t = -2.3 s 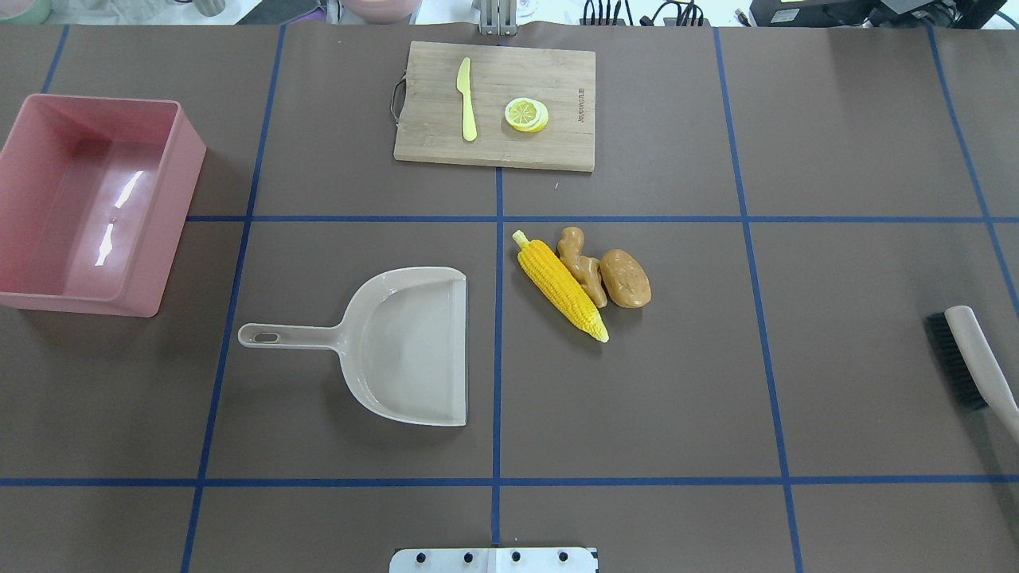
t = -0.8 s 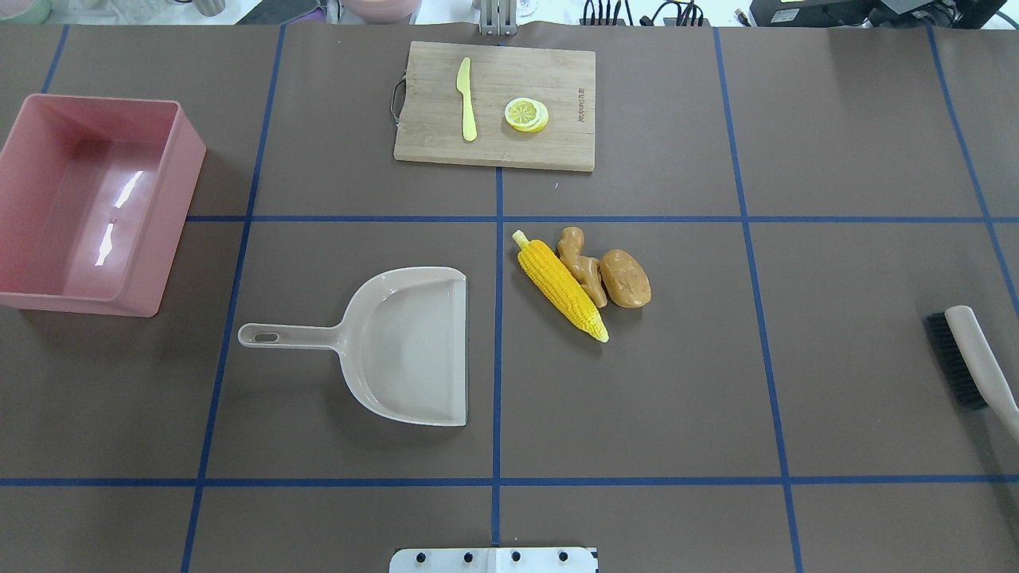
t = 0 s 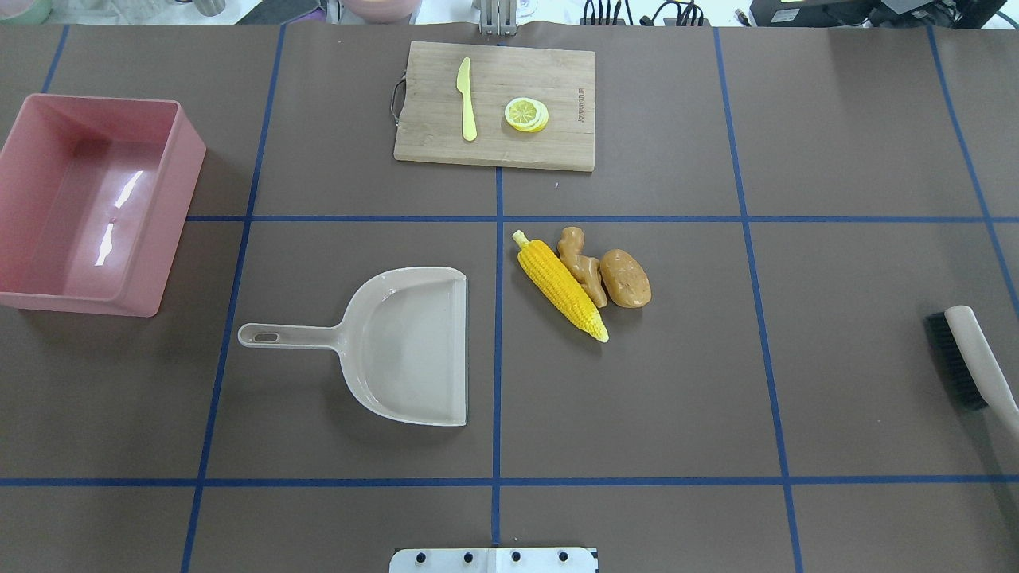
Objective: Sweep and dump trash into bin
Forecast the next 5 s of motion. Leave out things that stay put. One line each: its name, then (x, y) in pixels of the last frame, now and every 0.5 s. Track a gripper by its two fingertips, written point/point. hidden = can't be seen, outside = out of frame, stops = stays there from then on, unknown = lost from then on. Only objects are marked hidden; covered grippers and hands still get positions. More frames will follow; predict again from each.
white brush with black bristles: (986, 384) (986, 384) (986, 384) (986, 384) (987, 385) (1000, 352) (1016, 308) (1017, 263) hidden (1017, 196) (986, 194)
robot's left gripper: outside outside outside outside (42, 193)/(47, 260) (169, 203)/(164, 271) (247, 246)/(244, 311) (290, 293)/(294, 354) (295, 336)/(296, 397) stops
robot's right gripper: outside outside outside (1012, 446)/outside (1014, 459)/outside outside outside outside outside (1011, 284)/outside (976, 282)/(988, 284)

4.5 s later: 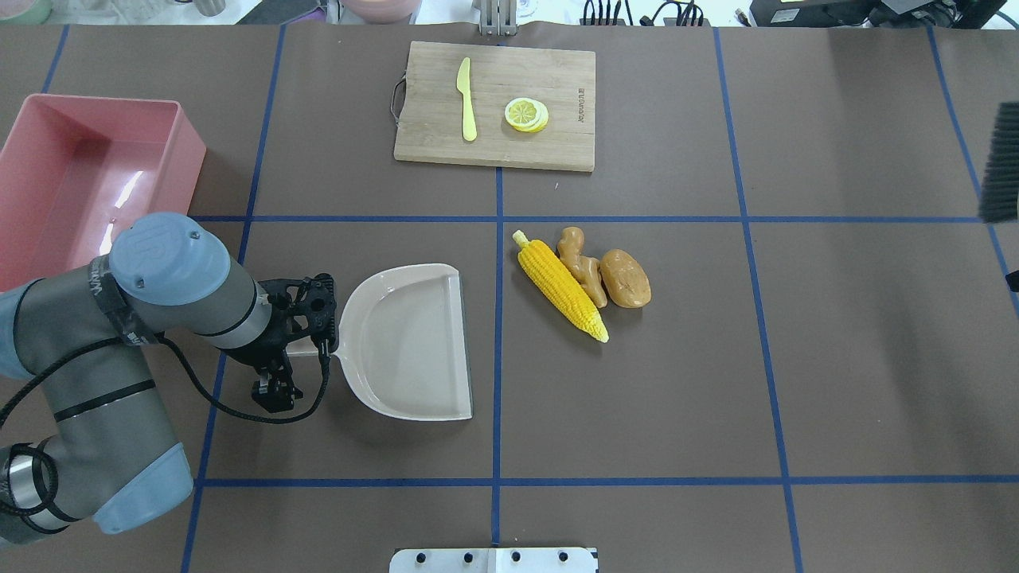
beige dustpan: (385, 344) (385, 344) (382, 346) (388, 306) (414, 278) (455, 260) (469, 271) (470, 277) stops
white brush with black bristles: (1017, 196) (984, 194) (904, 219) (813, 241) (752, 253) (709, 259) (681, 270) (655, 277) (638, 294) (629, 320) (600, 318)
yellow corn cob: (560, 286) (560, 286) (560, 286) (560, 286) (560, 286) (560, 286) (560, 286) (555, 291) (547, 297) (546, 301) (525, 293)
tan ginger root: (581, 266) (581, 266) (581, 266) (581, 266) (581, 266) (581, 266) (581, 266) (575, 264) (568, 261) (571, 261) (553, 253)
brown potato: (624, 279) (624, 279) (624, 279) (624, 279) (624, 279) (624, 279) (624, 279) (611, 283) (593, 295) (589, 311) (563, 313)
robot's left gripper: (297, 335)/(297, 396) (297, 337)/(297, 394) (293, 353)/(294, 375) (289, 318)/(290, 338) (320, 277)/(322, 296) (364, 259)/(367, 278) (380, 275)/(382, 294) (380, 278)/(382, 297) (379, 283)/(381, 302) stops
robot's right gripper: (1009, 283)/outside (974, 282)/(986, 284) (905, 303)/(915, 305) (818, 320)/(830, 322) (750, 333)/(763, 335) (714, 332)/(728, 333) (685, 338)/(698, 339) (659, 342)/(672, 342) (648, 362)/(661, 362) (640, 392)/(653, 392) (610, 395)/(623, 393)

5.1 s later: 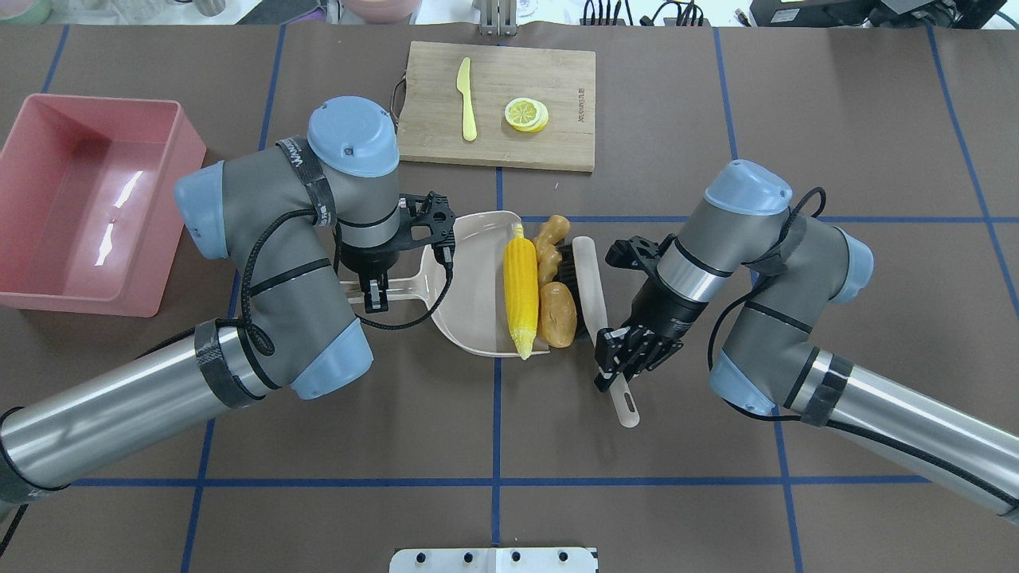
beige dustpan: (471, 285) (468, 285) (465, 286) (465, 286) (466, 282) (474, 269) (467, 236) (340, 160) (209, 90) (61, 106) (4, 166)
white brush with black bristles: (594, 317) (548, 300) (523, 296) (549, 275) (624, 209) (730, 136) (849, 136) (917, 198) (984, 261) (1011, 321) (992, 354)
yellow corn cob: (521, 291) (473, 298) (460, 301) (462, 301) (466, 297) (471, 286) (464, 253) (339, 175) (212, 101) (62, 109) (3, 169)
tan ginger root: (549, 251) (512, 236) (495, 237) (497, 235) (507, 231) (515, 216) (503, 176) (369, 107) (232, 42) (66, 51) (3, 112)
brown potato: (557, 314) (512, 313) (495, 320) (497, 320) (502, 316) (510, 304) (506, 269) (387, 179) (264, 94) (107, 87) (24, 139)
robot's left gripper: (377, 291)/(379, 310) (375, 292)/(376, 311) (372, 294)/(373, 313) (372, 295)/(373, 314) (375, 290)/(377, 309) (388, 281)/(389, 300) (375, 259)/(379, 278) (271, 195)/(281, 214) (119, 161)/(135, 176) outside outside
robot's right gripper: (600, 391)/(613, 390) (547, 373)/(561, 373) (521, 372)/(537, 372) (541, 355)/(558, 356) (606, 286)/(622, 290) (709, 203)/(724, 210) (827, 214)/(841, 218) (889, 263)/(905, 265) (1014, 346)/outside outside outside

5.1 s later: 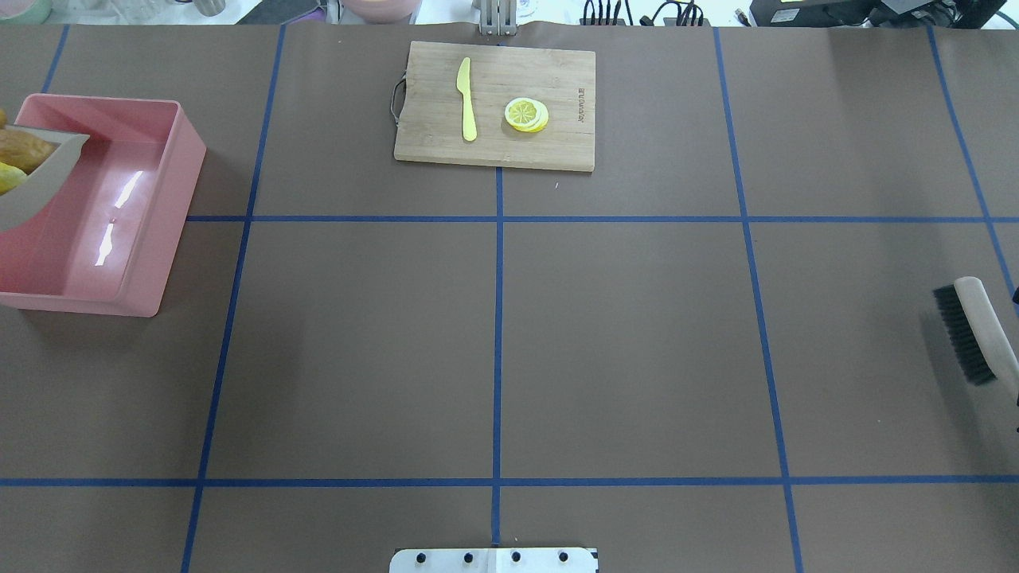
beige dustpan: (0, 178) (1, 203) (10, 221) (11, 266) (16, 267) (14, 257) (6, 241) (0, 198) (14, 120) (77, 87) (220, 159)
white brush with black bristles: (987, 360) (951, 370) (941, 365) (944, 371) stops
yellow corn cob: (0, 181) (4, 194) (32, 202) (33, 246) (57, 231) (92, 195) (105, 179) stops
tan ginger root: (0, 126) (2, 155) (13, 167) (22, 222) (40, 233) (44, 253) (48, 261) stops
brown potato: (14, 151) (29, 169) (62, 171) (67, 220) (103, 210) (95, 167) (92, 149) (92, 148) (92, 148) (92, 148) hidden
robot's left gripper: outside outside outside outside outside outside outside outside outside outside (99, 198)/(112, 218)
robot's right gripper: outside (998, 448)/(1016, 446) (971, 439)/(990, 437) (951, 429)/(1009, 420) (988, 374)/outside outside outside outside outside outside outside

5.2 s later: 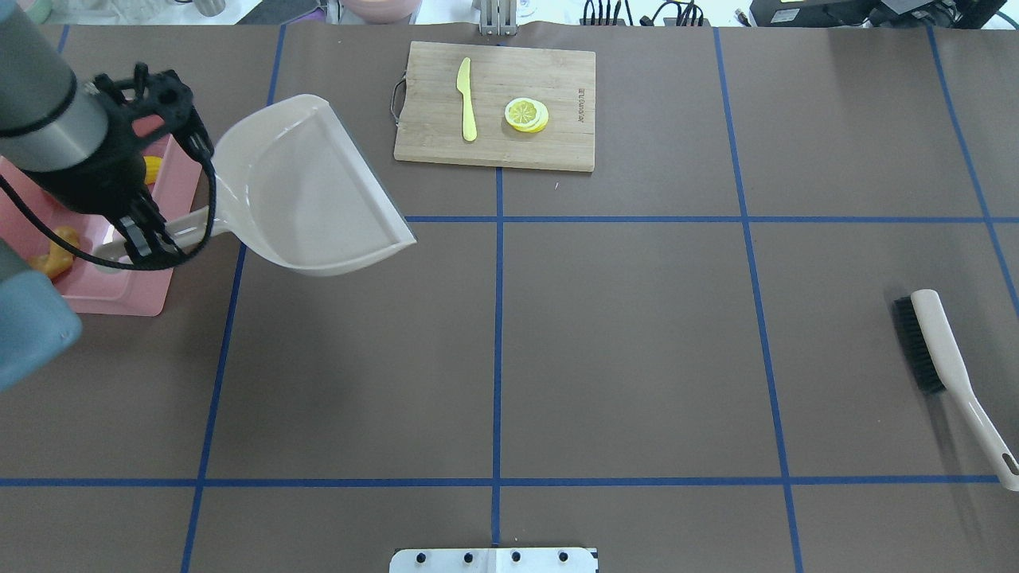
beige dustpan: (287, 193) (321, 260) (356, 328) (352, 358) (344, 376) (341, 382) stops
robot's left gripper: (166, 239)/(176, 260) (245, 310)/(249, 333) (268, 356)/(270, 379) (253, 372)/(254, 395) (248, 389)/(248, 411) (242, 389)/(241, 413) (243, 367)/(238, 428) (229, 330)/(240, 393) (118, 233)/(156, 279) outside outside

